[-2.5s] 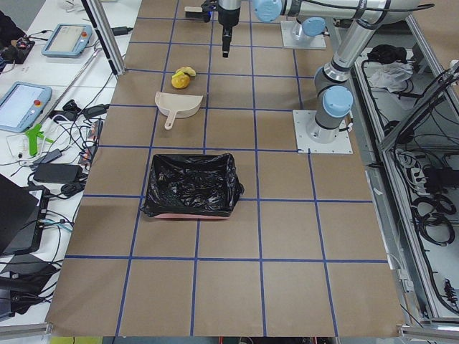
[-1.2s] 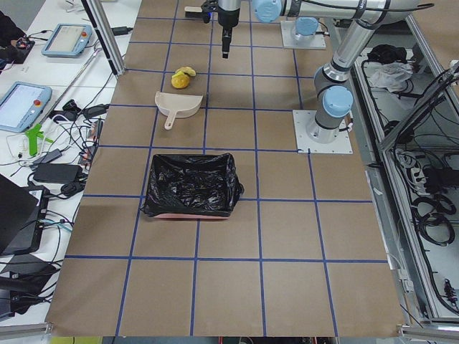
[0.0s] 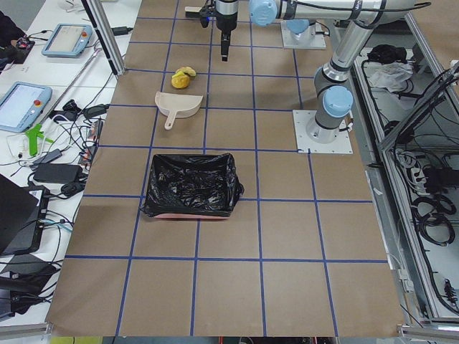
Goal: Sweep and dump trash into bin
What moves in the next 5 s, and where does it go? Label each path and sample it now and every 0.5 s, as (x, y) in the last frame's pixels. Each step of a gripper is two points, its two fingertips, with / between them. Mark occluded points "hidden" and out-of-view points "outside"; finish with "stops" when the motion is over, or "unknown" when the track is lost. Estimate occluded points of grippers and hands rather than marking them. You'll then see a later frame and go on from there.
beige hand brush with black bristles: (202, 12) (202, 12) (202, 11) (201, 11) (193, 14) (190, 24) (189, 38) (189, 52) (189, 59) (189, 65) (190, 66)
robot's left gripper: (224, 62)/(226, 48) (224, 62)/(226, 48) (224, 62)/(226, 48) (224, 62)/(225, 48) (223, 62)/(225, 49) (223, 63)/(224, 49) (222, 63)/(224, 49) (206, 76)/(214, 62) (186, 88)/(204, 81) (174, 98)/(194, 100) (162, 106)/(180, 112)
robot's right gripper: (219, 13)/(222, 5) (219, 14)/(221, 8) (218, 14)/(219, 11) (217, 14)/(218, 11) (210, 11)/(210, 9) (211, 29)/(211, 27) (211, 50)/(212, 47) (209, 57)/(210, 54) (212, 60)/(212, 57) (212, 66)/(212, 63) (212, 71)/(213, 68)

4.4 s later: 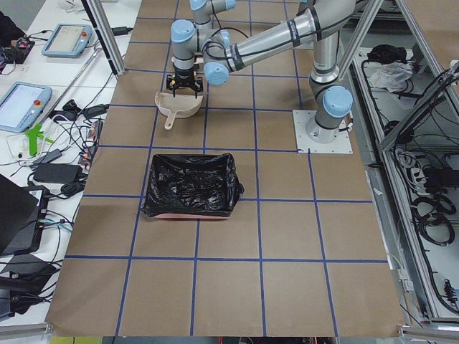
beige hand brush with black bristles: (189, 64) (190, 66) (191, 67) (191, 69) (191, 72) (191, 76) hidden hidden hidden (189, 75) hidden
orange-yellow potato-like piece: (180, 82) (181, 82) (181, 84) (181, 86) (180, 89) (180, 94) (180, 98) (180, 102) stops
pale curved bread piece: hidden (186, 73) hidden hidden hidden hidden hidden (186, 95) stops
robot's left gripper: (176, 97)/(196, 98) (163, 105)/(182, 110) (160, 116)/(179, 120) (162, 121)/(181, 123) (164, 123)/(180, 125) (165, 123)/(179, 125) (168, 124)/(176, 125) stops
robot's right gripper: (211, 65)/(212, 62) (212, 71)/(213, 68) (211, 73)/(213, 70) (212, 75)/(213, 72) (211, 77)/(213, 75) (210, 80)/(212, 78) (211, 85)/(213, 83) (212, 88)/(214, 86) (212, 89)/(214, 87) (210, 82)/(212, 80) (207, 81)/(209, 78)

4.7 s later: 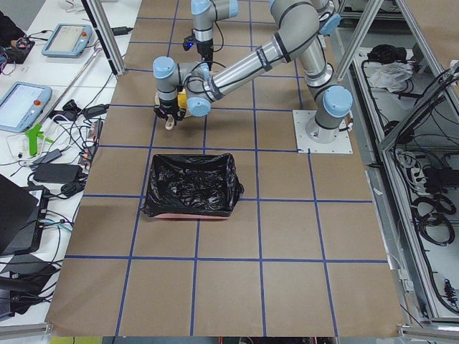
beige hand brush with black bristles: (189, 75) hidden hidden hidden hidden hidden (185, 56) (187, 36) (189, 16) stops
robot's right gripper: (208, 80)/(210, 77) (208, 83)/(209, 80) (207, 88)/(208, 86) (208, 94)/(210, 91) (211, 97)/(213, 94) (210, 89)/(212, 87) (203, 61)/(205, 59) (198, 33)/(200, 30) (205, 15)/(206, 13) (210, 12)/(211, 10) (211, 17)/(211, 15)

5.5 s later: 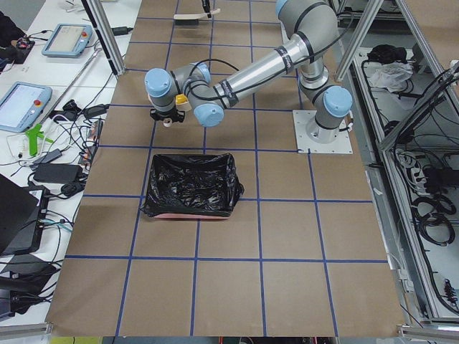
beige dustpan: (177, 102) (183, 120) (189, 137) (195, 155) (194, 171) (193, 187) (192, 190) (187, 174) (178, 147) (171, 123) (170, 116)
orange-yellow potato-like piece: (179, 99) (186, 116) (192, 133) (198, 150) (197, 165) (195, 178) (191, 176) (189, 175) stops
pale curved bread piece: (186, 97) (192, 113) (198, 130) (203, 146) (204, 160) (204, 173) (211, 174) (214, 176) stops
robot's left gripper: (169, 122)/(171, 122) (175, 139)/(178, 139) (181, 162)/(184, 162) (185, 180)/(188, 180) (187, 194)/(189, 194) (183, 211)/(186, 212) (182, 216)/(185, 216) (179, 207)/(182, 207) (168, 172)/(171, 172) (160, 140)/(162, 140) (155, 117)/(156, 118)
robot's right gripper: (210, 20)/(210, 18) (211, 14)/(211, 12) (211, 14)/(211, 12) (212, 15)/(212, 13) (212, 15)/(213, 13) (213, 16)/(213, 14) (213, 17)/(213, 15) (212, 17)/(213, 13) (209, 12)/(211, 5) (209, 1)/outside outside

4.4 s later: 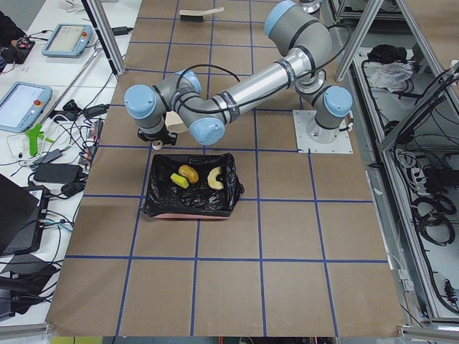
beige dustpan: (171, 124) (170, 117) (169, 110) (169, 104) (171, 105) (173, 107) stops
robot's left gripper: (161, 144)/(163, 144) (155, 118)/(157, 118) (158, 120)/(160, 120) (162, 122)/(164, 122) (164, 124)/(166, 125) (167, 126)/(169, 126) stops
robot's right gripper: (208, 2)/outside outside outside outside outside stops

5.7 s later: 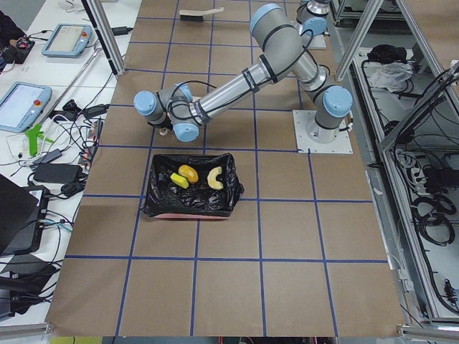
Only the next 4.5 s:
robot's left gripper: (166, 129)/(172, 129) (162, 127)/(174, 128) (160, 121)/(172, 121) (168, 106)/(182, 100) (187, 83)/(202, 70) (202, 63)/(212, 50) (206, 41)/(211, 29) (225, 45)/(229, 32) (223, 56)/(225, 41) (216, 54)/(218, 39)

